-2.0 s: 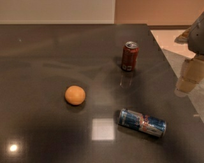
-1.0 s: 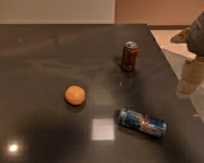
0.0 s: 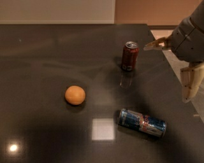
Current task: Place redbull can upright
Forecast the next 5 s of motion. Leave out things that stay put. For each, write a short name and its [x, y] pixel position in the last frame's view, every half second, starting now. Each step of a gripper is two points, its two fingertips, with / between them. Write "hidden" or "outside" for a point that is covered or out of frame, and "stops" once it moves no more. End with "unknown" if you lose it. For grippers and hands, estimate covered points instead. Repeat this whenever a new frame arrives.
robot gripper: [144, 49]/[186, 101] [138, 56]/[192, 103] [136, 67]/[202, 107] [133, 72]/[201, 104] [130, 74]/[199, 100] [126, 78]/[192, 97] [117, 93]/[178, 94] [119, 113]/[171, 96] [129, 131]/[165, 98] [139, 144]/[161, 100] [145, 149]/[161, 103]

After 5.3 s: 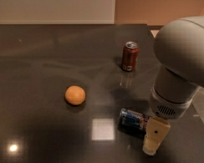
blue and silver Red Bull can: [142, 123] [142, 122] [142, 121] [140, 114] [139, 107] [138, 100] [138, 96] [139, 95] [138, 92] [143, 88] [144, 89]
robot gripper: [149, 153]/[161, 105] [149, 144]/[159, 110] [150, 133]/[157, 116] [144, 125]/[154, 111] [139, 118]/[153, 107] [134, 109]/[152, 104] [131, 102]/[152, 105] [131, 101]/[152, 105] [129, 98]/[151, 104] [133, 90]/[153, 102] [136, 85]/[153, 101]

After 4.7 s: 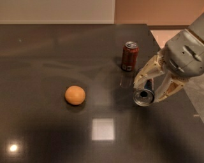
blue and silver Red Bull can: [144, 87] [145, 89] [145, 92] [145, 89] [146, 87] [145, 86] [144, 88] [141, 92] [139, 96] [138, 98] [136, 97]
robot gripper: [135, 87]/[154, 101] [137, 85]/[152, 102] [138, 83]/[150, 102] [140, 79]/[150, 100] [141, 75]/[150, 97] [142, 73]/[148, 95] [142, 72]/[145, 94] [141, 75]/[142, 96] [141, 79]/[139, 100] [140, 81]/[138, 101] [139, 80]/[137, 100]

